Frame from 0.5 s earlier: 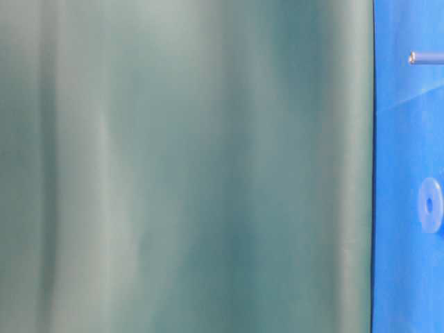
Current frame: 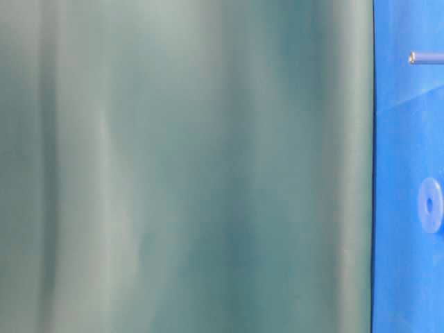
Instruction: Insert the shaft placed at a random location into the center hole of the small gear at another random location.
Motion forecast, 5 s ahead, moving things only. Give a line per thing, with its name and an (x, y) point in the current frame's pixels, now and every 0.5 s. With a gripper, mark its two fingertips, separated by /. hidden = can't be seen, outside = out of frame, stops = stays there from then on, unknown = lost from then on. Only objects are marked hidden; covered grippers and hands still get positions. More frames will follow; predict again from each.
light blue shaft with metal tip: (433, 58) (433, 58) (433, 58) (432, 59) (430, 62) (409, 65) (394, 96) (390, 145) (386, 193) (400, 204) (418, 205)
black robot gripper: outside outside outside (427, 68)/(402, 65) (418, 70)/(407, 69) (394, 73)/(388, 72) (378, 105)/(373, 103) (373, 154)/(369, 151) (369, 203)/(366, 200) (383, 213)/(379, 210) (401, 216)/(397, 212)

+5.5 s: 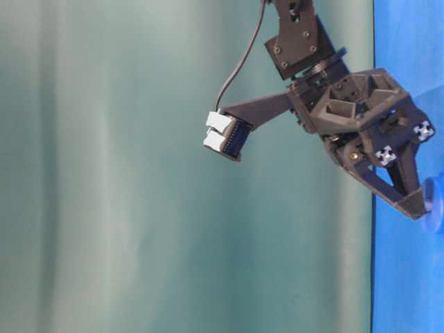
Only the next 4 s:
black robot gripper: (420, 216)/(416, 212) (426, 216)/(422, 213) (427, 217)/(423, 214) (428, 218)/(423, 214) (435, 221)/(415, 209) (432, 229)/(400, 209) (390, 235)/(364, 212) (357, 229)/(337, 206) (347, 219)/(327, 198)

